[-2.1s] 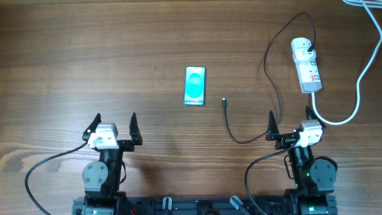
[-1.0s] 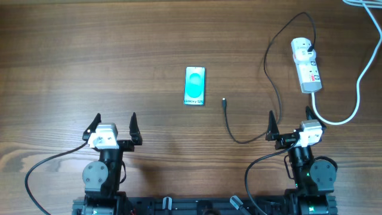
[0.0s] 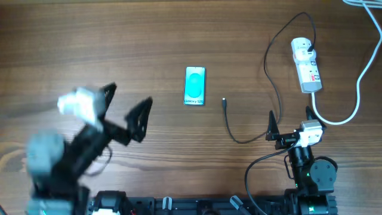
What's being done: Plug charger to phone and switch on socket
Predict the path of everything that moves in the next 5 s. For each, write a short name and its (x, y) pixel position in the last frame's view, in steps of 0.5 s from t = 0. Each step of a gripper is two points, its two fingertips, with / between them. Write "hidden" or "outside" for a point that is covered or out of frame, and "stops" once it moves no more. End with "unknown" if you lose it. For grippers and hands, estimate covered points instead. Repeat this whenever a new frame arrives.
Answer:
robot's left gripper: (116, 85)/(149, 98) (143, 64)/(175, 57) (174, 69)/(203, 67) (181, 78)/(208, 77) (183, 87)/(208, 88) (182, 89)/(205, 90) (187, 89)/(206, 91) (186, 90)/(205, 92) (187, 94)/(205, 95) (188, 93)/(207, 93) (187, 90)/(205, 89)
robot's right gripper: (272, 112)/(305, 107) (272, 112)/(305, 107) (272, 112)/(305, 107) (272, 112)/(305, 107) (272, 112)/(305, 107) (272, 112)/(305, 107) (272, 112)/(305, 107) (272, 112)/(305, 107) (271, 112)/(304, 107) (257, 120)/(280, 103) (242, 94)/(263, 98)

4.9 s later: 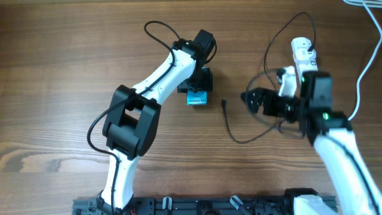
blue Galaxy phone: (197, 86) (192, 82) (207, 78) (207, 71) (208, 68) hidden hidden hidden hidden hidden (210, 55)
robot's left gripper: (188, 90)/(206, 90) (185, 89)/(202, 83) (204, 86)/(216, 74) (199, 79)/(209, 64) (206, 77)/(213, 60) (207, 77)/(213, 60) (207, 77)/(213, 60) (207, 77)/(214, 60) (208, 75)/(214, 58) (202, 72)/(209, 50) (201, 62)/(204, 46)
robot's right gripper: (243, 96)/(264, 100) (224, 93)/(241, 98) (209, 87)/(229, 96) (255, 58)/(275, 73) (260, 57)/(276, 64) (200, 67)/(230, 67) (205, 72)/(220, 74) (208, 69)/(216, 70) (210, 70)/(211, 71) (220, 62)/(220, 62) (210, 55)/(210, 56)

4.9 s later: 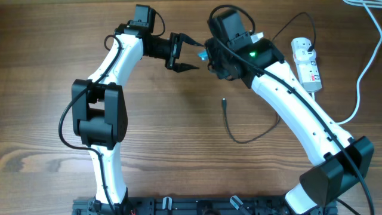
blue Galaxy phone: (210, 55) (209, 54) (208, 53) (205, 53) (198, 47) (167, 36) (160, 34) (161, 34) (160, 34) (165, 29) (185, 21)
black charger cable plug: (224, 103) (224, 103) (224, 103) (224, 103) (224, 103) hidden hidden hidden hidden hidden (209, 79)
robot's left gripper: (200, 66)/(204, 47) (203, 60)/(205, 48) (204, 54)/(204, 53) (202, 54)/(202, 54) (200, 49)/(201, 48) (166, 34)/(166, 34) (159, 34)/(159, 33) (159, 34)/(159, 33) (159, 34)/(159, 33) (159, 28)/(159, 28) (184, 18)/(184, 18)
robot's right gripper: (213, 53)/(214, 54) (211, 57)/(211, 58) (208, 53)/(208, 54) (210, 28)/(227, 52) (238, 83)/(260, 87) (222, 107)/(233, 106) (222, 109)/(227, 108) (222, 111)/(228, 111) (224, 112)/(227, 112) (220, 108)/(220, 108) (206, 89)/(207, 89)

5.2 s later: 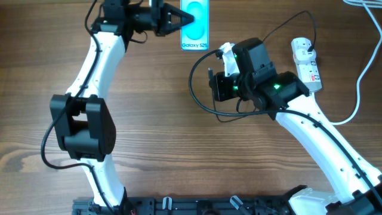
blue Galaxy phone: (195, 22) (208, 26) (209, 28) (209, 28) (209, 29) (209, 29) (208, 30) (204, 33) (201, 41) (210, 67) (215, 74)
black charger cable plug: (211, 74) (208, 69) (209, 66) (207, 65) (207, 64) (206, 65) (206, 65) (203, 66) (202, 71) (211, 92) (215, 99)
robot's left gripper: (192, 20)/(192, 20) (206, 25)/(206, 25) (207, 28)/(207, 27) (207, 28)/(207, 28) (207, 28)/(207, 28) (207, 29)/(207, 29) (206, 30)/(206, 30) (206, 30)/(206, 30) (196, 39)/(196, 39) (209, 67)/(209, 67) (215, 74)/(215, 74)
robot's right gripper: (211, 83)/(212, 83) (212, 78)/(212, 78) (210, 73)/(210, 73) (207, 75)/(207, 75) (206, 74)/(207, 74) (206, 73)/(206, 73) (205, 73)/(206, 73) (204, 72)/(206, 72) (210, 67)/(241, 66) (249, 63)/(280, 69) (249, 65)/(281, 72)

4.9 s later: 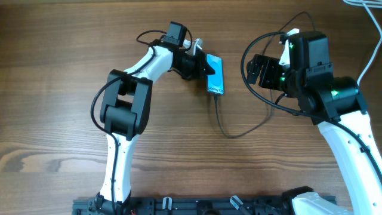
robot's left gripper: (214, 74)/(214, 74) (207, 76)/(213, 74) (178, 68)/(196, 61) (140, 27)/(170, 18) stops
robot's right gripper: (249, 65)/(281, 72) (249, 67)/(281, 73) (268, 63)/(299, 72) (349, 36)/(378, 53) (323, 63)/(346, 78) (317, 63)/(338, 80) (316, 63)/(336, 80) (314, 62)/(335, 79) (320, 48)/(345, 67) (317, 86)/(340, 113) (321, 80)/(342, 109)

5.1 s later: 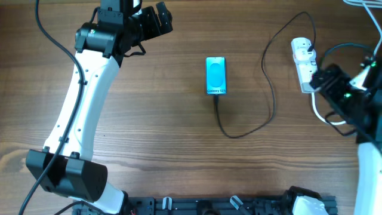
robot's left gripper: (140, 27)/(169, 18) (140, 27)/(169, 18) (140, 27)/(169, 18) (140, 27)/(169, 18) (140, 27)/(169, 18) (122, 92)/(152, 86) (110, 125)/(140, 123) (106, 115)/(136, 113) stops
robot's right gripper: (315, 74)/(339, 97) (273, 108)/(304, 104) (261, 115)/(291, 107) stops

